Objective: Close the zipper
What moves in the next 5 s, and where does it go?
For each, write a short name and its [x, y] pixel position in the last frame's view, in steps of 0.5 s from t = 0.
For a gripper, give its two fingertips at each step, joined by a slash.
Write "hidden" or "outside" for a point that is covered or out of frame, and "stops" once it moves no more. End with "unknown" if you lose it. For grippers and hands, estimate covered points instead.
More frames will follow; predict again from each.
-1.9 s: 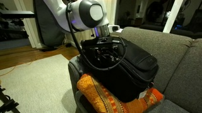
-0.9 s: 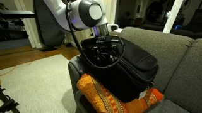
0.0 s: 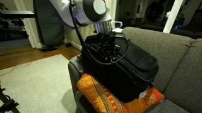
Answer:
metal zipper pull: [113, 63] [112, 62] [110, 60] [106, 56] [103, 53] [100, 51] [98, 49] [96, 48] stops
black robot gripper: [111, 63]/[113, 62] [111, 62]/[113, 61] [109, 60]/[111, 59] [105, 56]/[107, 55] [102, 53]/[104, 53] [99, 51]/[101, 51] [95, 50]/[97, 49] [93, 48]/[95, 48] [90, 46]/[92, 46] [87, 45]/[89, 44] [84, 44]/[87, 43]

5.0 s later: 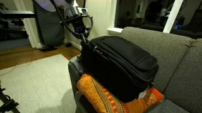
metal zipper pull: [95, 48] [95, 48] [95, 48] [95, 48] [95, 48] [95, 48] [95, 48] [95, 47] [92, 46] [90, 45] [89, 44]
black robot gripper: [84, 44]/[87, 43] [83, 45]/[93, 43] [85, 47]/[96, 44] [87, 49]/[99, 46] [90, 51]/[101, 47] [92, 50]/[98, 48] [93, 50]/[96, 48] [92, 49]/[95, 47] [91, 47]/[93, 46] [88, 46]/[90, 44] [87, 45]/[89, 44]

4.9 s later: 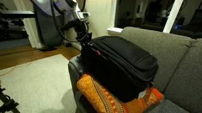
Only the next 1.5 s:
black robot gripper: [87, 45]/[90, 44] [86, 45]/[89, 43] [85, 46]/[90, 43] [83, 47]/[91, 42]

